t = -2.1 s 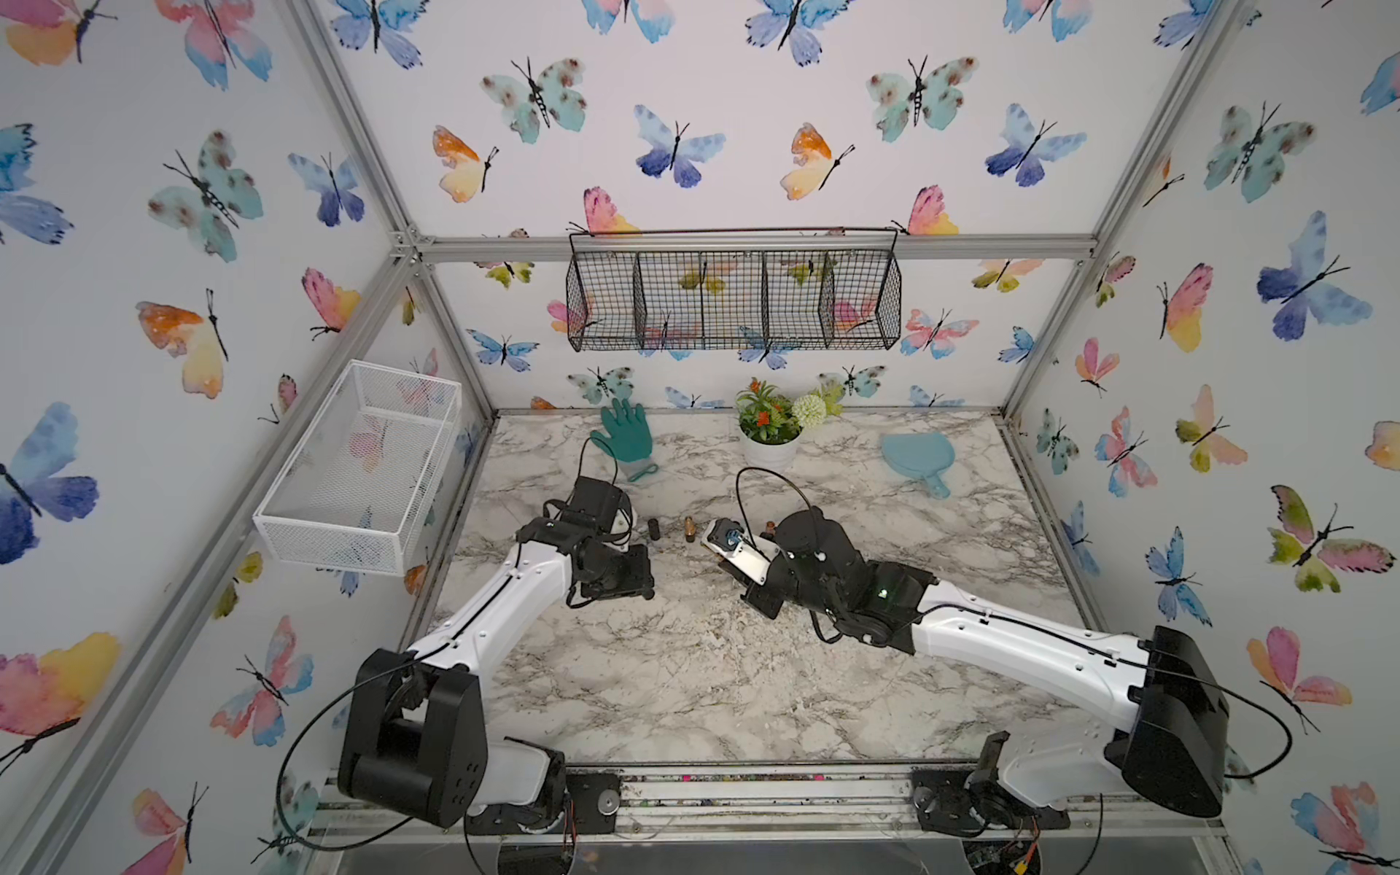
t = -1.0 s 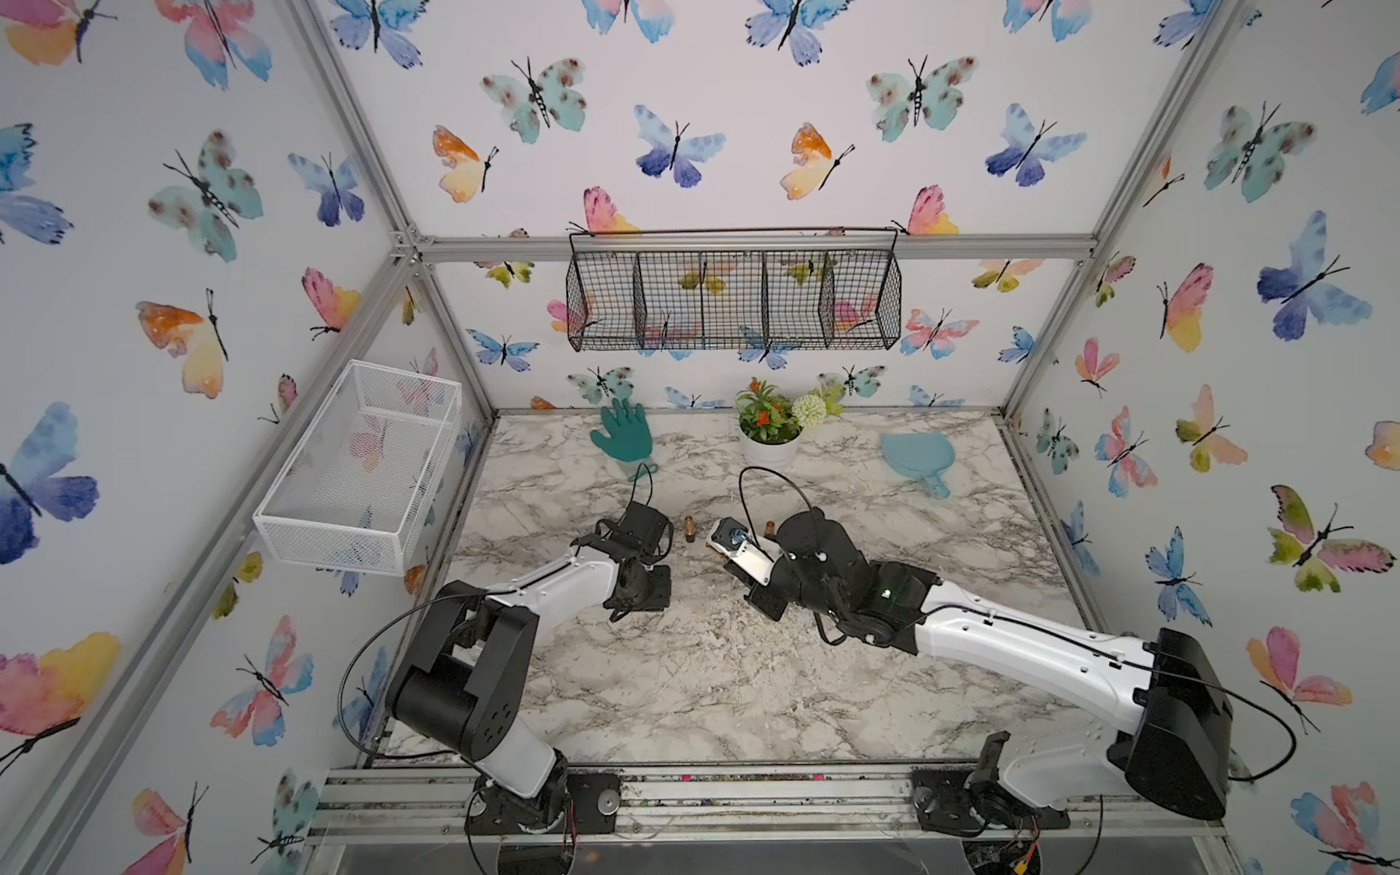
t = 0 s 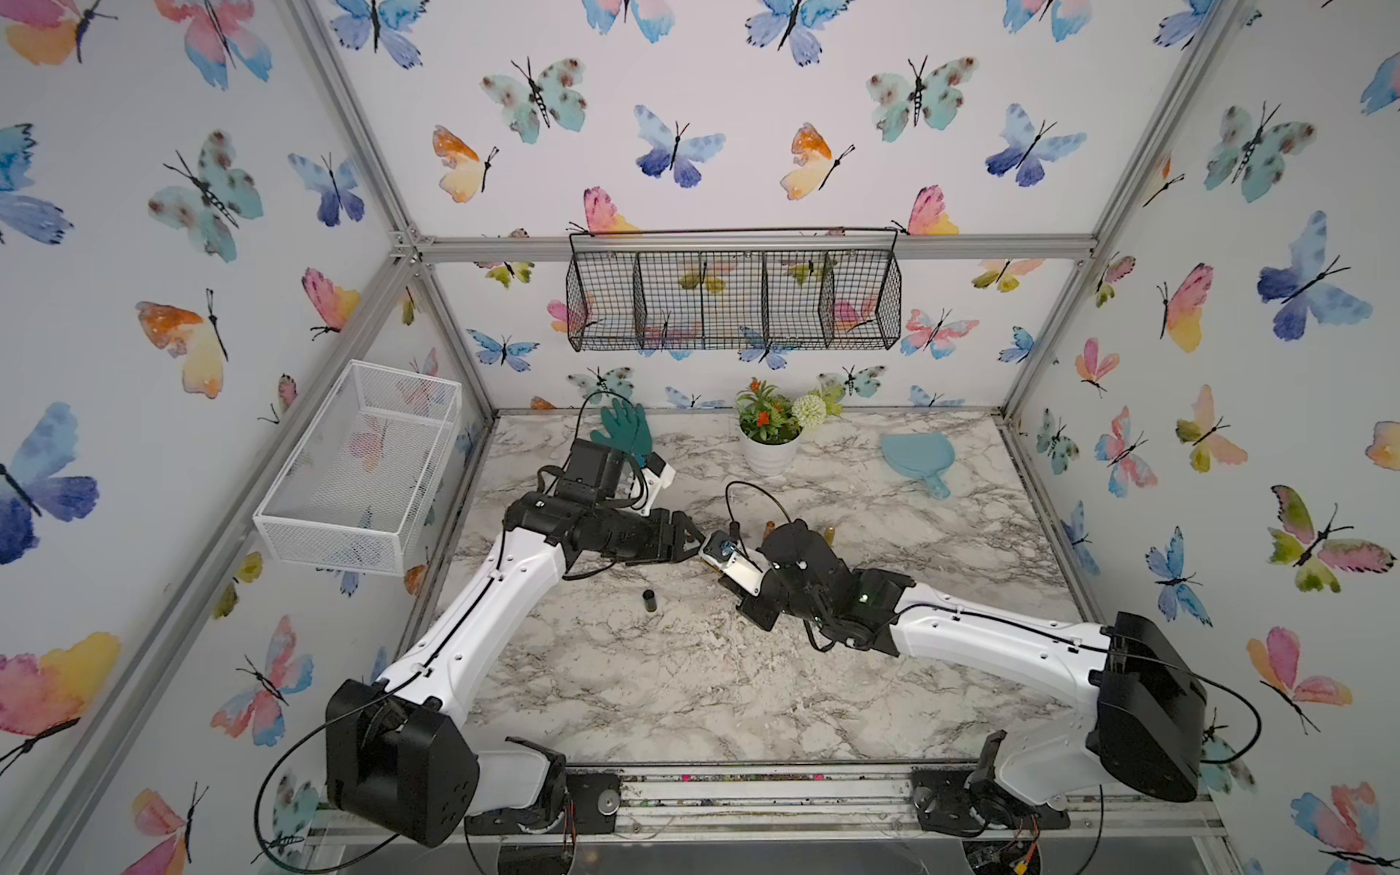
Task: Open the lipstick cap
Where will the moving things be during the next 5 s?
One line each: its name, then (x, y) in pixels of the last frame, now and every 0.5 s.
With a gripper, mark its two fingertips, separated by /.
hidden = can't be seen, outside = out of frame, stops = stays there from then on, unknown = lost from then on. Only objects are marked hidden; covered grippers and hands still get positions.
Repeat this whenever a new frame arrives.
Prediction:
left gripper: (702, 556)/(702, 532) (706, 561)/(707, 540) (704, 563)/(707, 548) (704, 565)/(707, 555) (704, 567)/(707, 558) (693, 595)/(700, 586) (689, 602)/(698, 595) (690, 601)/(706, 594) (705, 594)/(724, 583) (765, 578)/(783, 563) (759, 594)/(781, 585)
right gripper: (709, 567)/(715, 558) (704, 562)/(710, 553) (702, 563)/(708, 554) (701, 565)/(707, 557) (702, 573)/(713, 553) (731, 547)/(746, 532) (733, 567)/(746, 549) (733, 568)/(747, 551) (747, 560)/(761, 543) (807, 536)/(828, 522) (803, 550)/(821, 535)

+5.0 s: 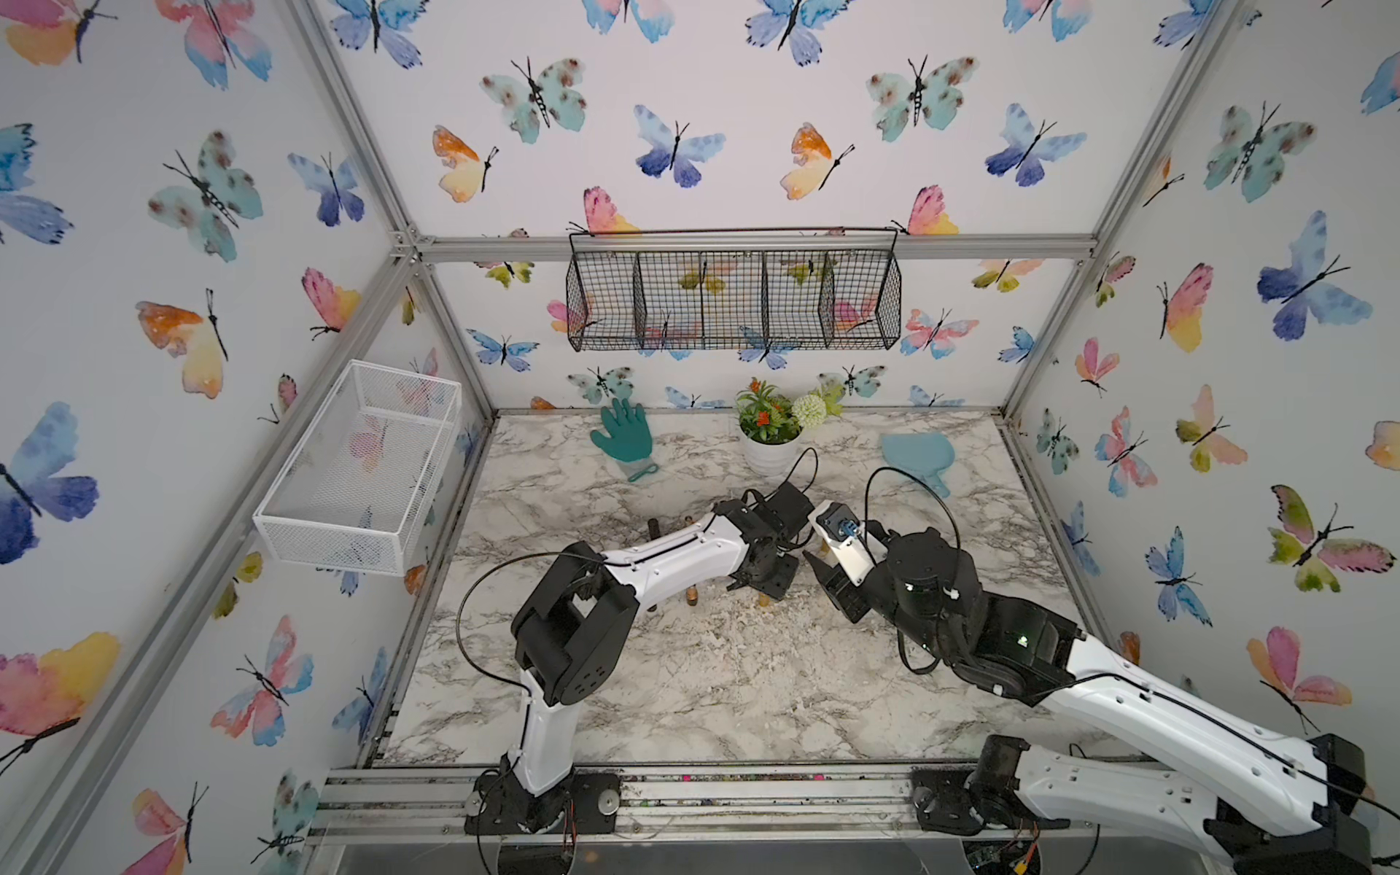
gold lipstick base: hidden hidden hidden hidden (717, 545) (713, 556) (704, 551) (680, 523) hidden hidden hidden
gold lipstick cap: (763, 595) (763, 595) hidden hidden (728, 553) (728, 564) hidden hidden hidden hidden hidden
left gripper: (759, 595)/(781, 586) (762, 596)/(776, 589) (758, 592)/(768, 585) (738, 572)/(745, 564) (717, 551)/(722, 542) (715, 562)/(720, 553) (709, 560)/(713, 551) (685, 531)/(687, 522) (719, 553)/(723, 544) (737, 602)/(746, 595) (733, 607)/(744, 601)
right gripper: (803, 551)/(820, 536) (798, 558)/(813, 540) (791, 560)/(806, 542) (772, 566)/(787, 549) (752, 573)/(768, 556) (720, 569)/(733, 556) (713, 562)/(720, 553) (742, 564)/(748, 555) (778, 553)/(784, 544) (796, 549)/(803, 541) (794, 553)/(801, 544)

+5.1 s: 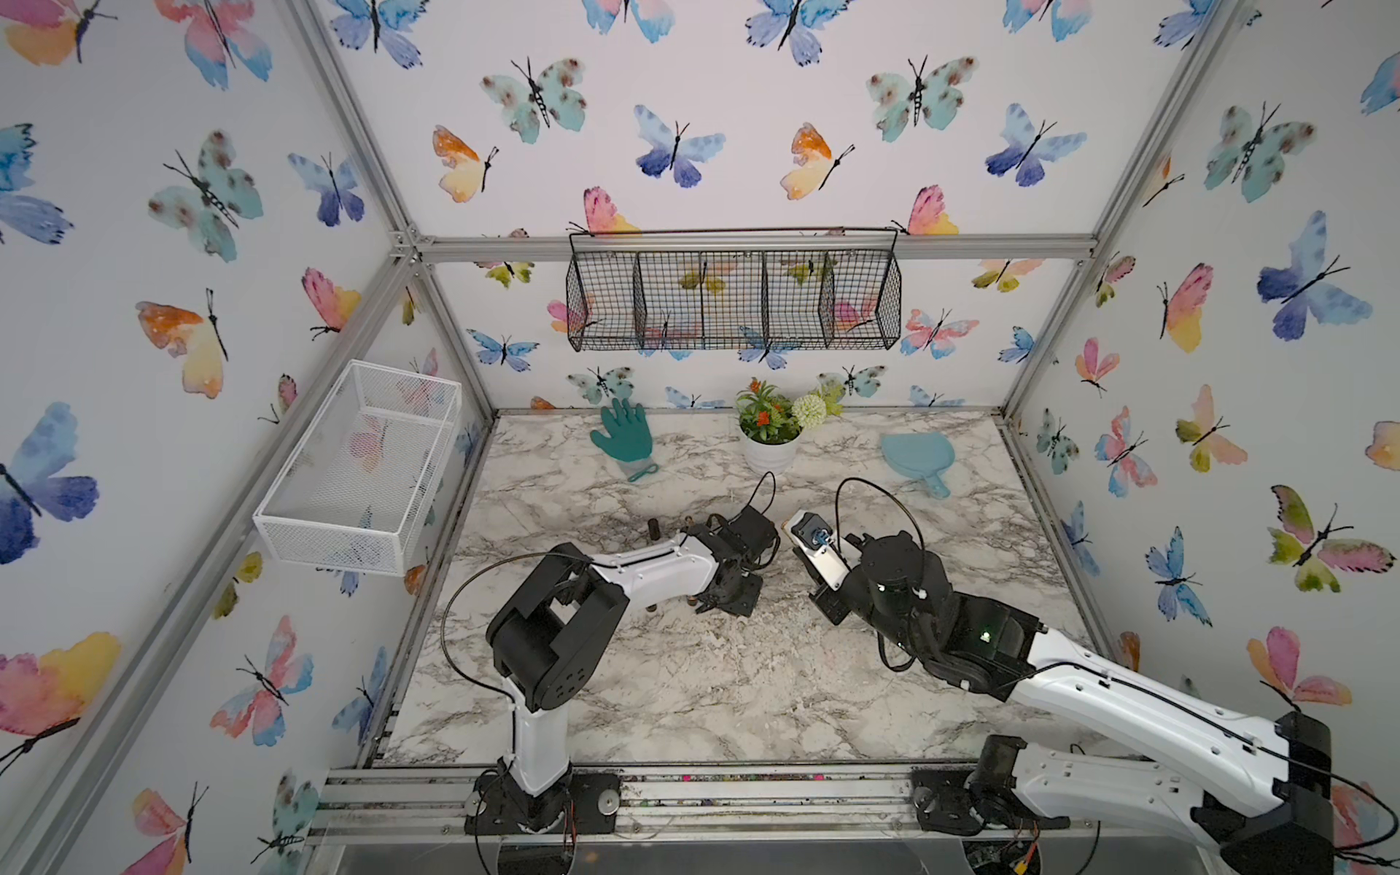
left gripper: (733, 608)/(744, 602) (749, 582)/(765, 568) (745, 541)/(753, 521) (729, 541)/(735, 520) (731, 549)/(735, 529) (731, 549)/(735, 536) (731, 547)/(735, 538) (731, 539)/(735, 530) (753, 572)/(760, 564) (764, 602)/(774, 596) (761, 605)/(777, 597)
right gripper: (794, 553)/(801, 545) (794, 553)/(801, 545) (781, 555)/(788, 546) (756, 555)/(763, 546) (736, 554)/(742, 545) (730, 555)/(737, 546) (728, 554)/(736, 545) (739, 556)/(750, 541) (781, 544)/(797, 529) (804, 542)/(820, 528) (805, 544)/(821, 529)

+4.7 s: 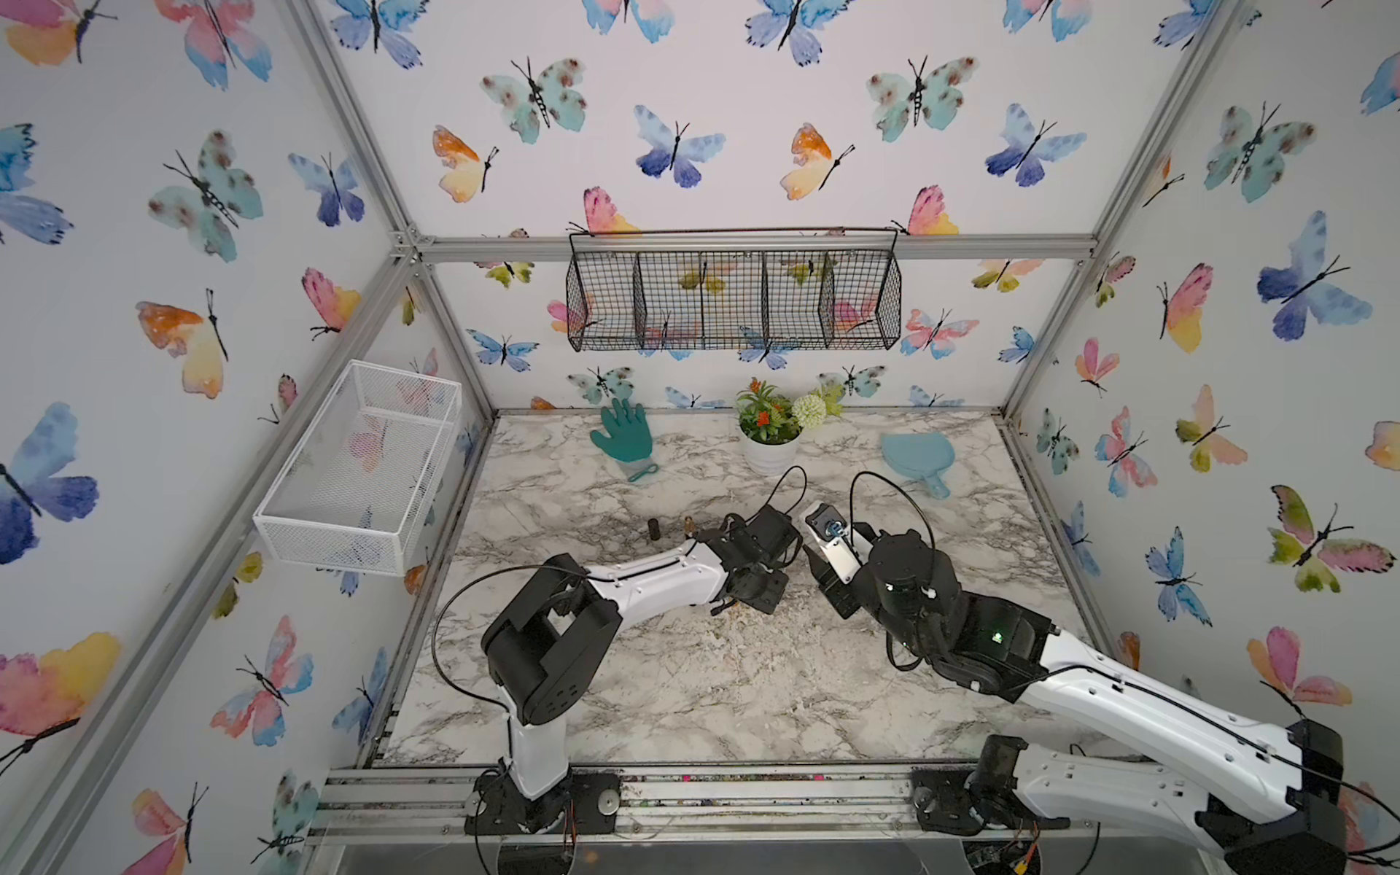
gold lipstick base: hidden hidden (836, 577) hidden hidden hidden hidden (775, 532) (747, 546) (738, 545) (734, 542)
gold lipstick cap: hidden hidden (833, 586) hidden hidden hidden hidden (784, 542) (760, 557) stops
left gripper: (761, 606)/(772, 599) (761, 604)/(779, 596) (814, 572)/(832, 555) (830, 587)/(851, 574) (832, 594)/(850, 584) (833, 595)/(846, 587) (812, 556)/(820, 548) (775, 536)/(781, 528) (747, 551)/(752, 542) (740, 551)/(744, 541) (736, 547)/(742, 536)
right gripper: (803, 547)/(818, 532) (806, 541)/(824, 528) (847, 518)/(874, 504) (870, 522)/(895, 509) (870, 532)/(893, 518) (867, 542)/(888, 527) (852, 550)/(871, 534) (809, 559)/(826, 543) (765, 565)/(777, 550) (752, 561)/(760, 551) (750, 560)/(756, 551)

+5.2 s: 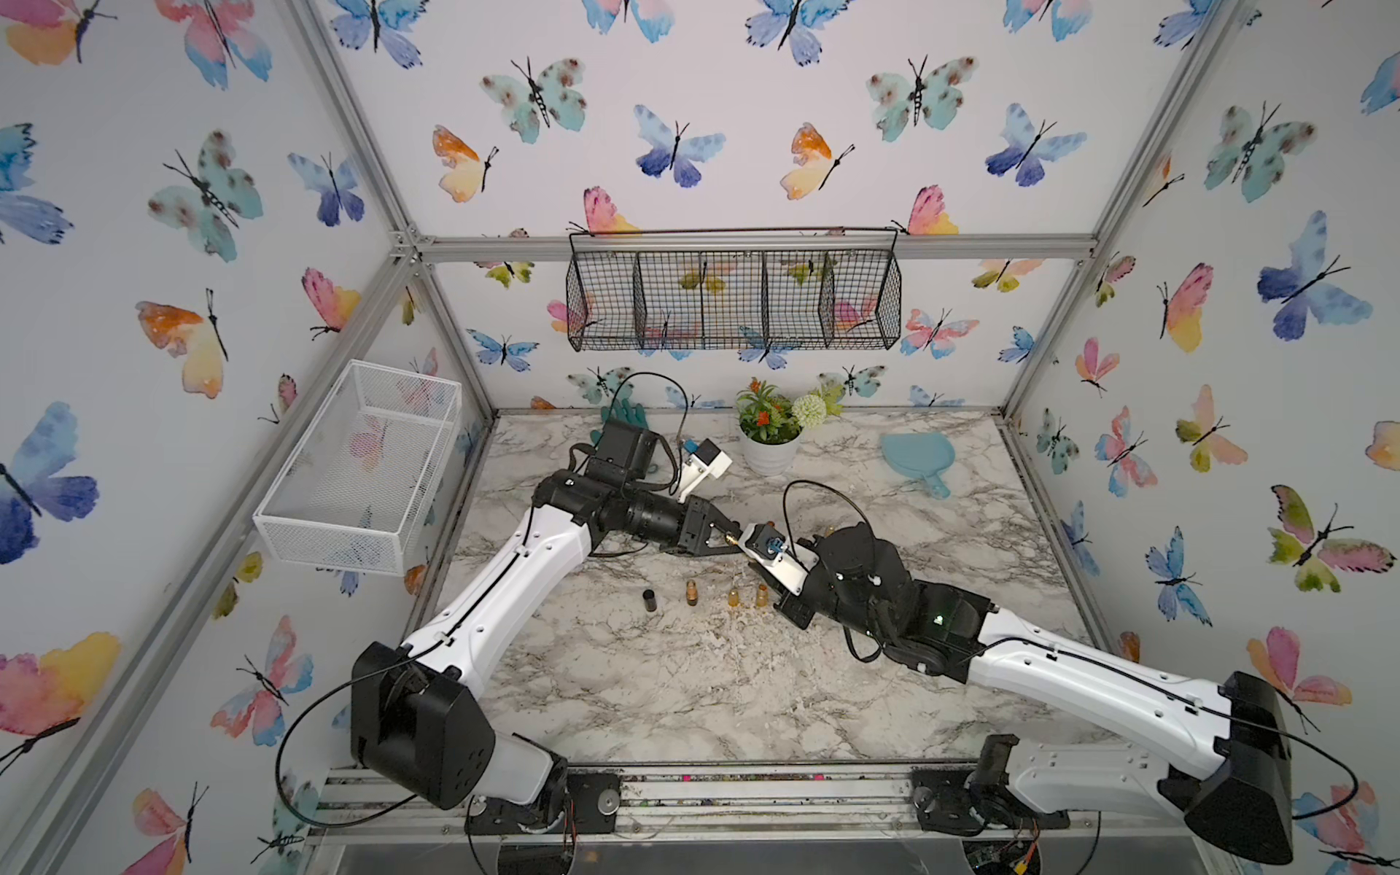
gold lipstick base: (733, 540) (711, 516) hidden hidden hidden (798, 597) (798, 597) hidden hidden hidden hidden
gold lipstick cap: (750, 556) hidden (884, 518) (865, 521) (862, 523) (862, 523) (812, 532) hidden hidden hidden (751, 545)
left gripper: (735, 545)/(742, 534) (715, 521)/(720, 514) (793, 574)/(802, 567) (803, 608)/(813, 601) (798, 612)/(812, 606) (818, 582)/(838, 564) (744, 510)/(757, 492) (745, 534)/(754, 516) (745, 545)/(750, 529) stops
right gripper: (750, 560)/(757, 551) (785, 564)/(792, 556) (872, 536)/(886, 527) (861, 539)/(876, 530) (860, 540)/(873, 532) (860, 540)/(873, 532) (812, 547)/(822, 538) (773, 554)/(781, 546) (752, 557)/(759, 548) (748, 557)/(757, 547) (751, 559)/(769, 542)

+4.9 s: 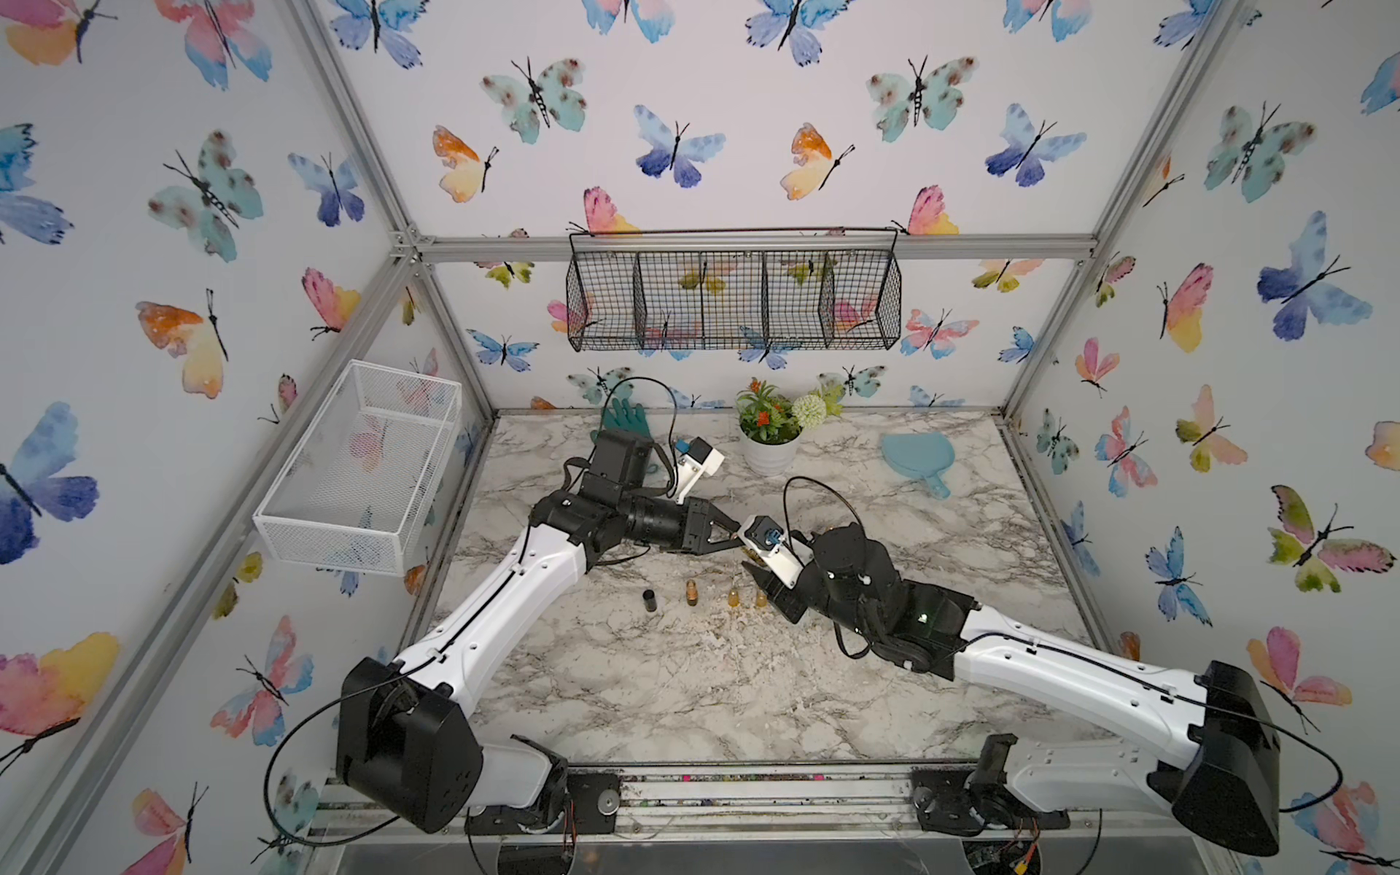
gold lipstick cap: (750, 549) (759, 521) (820, 560) hidden hidden hidden hidden (831, 595) stops
gold lipstick tube: hidden hidden (827, 538) hidden hidden hidden hidden hidden hidden (825, 545) (768, 486)
left gripper: (744, 545)/(748, 534) (748, 514)/(755, 505) (814, 556)/(822, 547) (830, 599)/(842, 592) (831, 608)/(848, 600) (830, 593)/(847, 585) (828, 571)/(846, 564) (827, 549)/(844, 542) (824, 545)/(838, 539) (820, 540)/(831, 536) (759, 481)/(768, 470)
right gripper: (744, 562)/(761, 545) (798, 538)/(818, 525) (833, 540)/(853, 525) (866, 542)/(885, 527) (879, 546)/(899, 533) (880, 546)/(900, 533) (877, 544)/(898, 532) (875, 542)/(897, 532) (872, 544)/(892, 532) (868, 545)/(888, 532) (805, 540)/(827, 527)

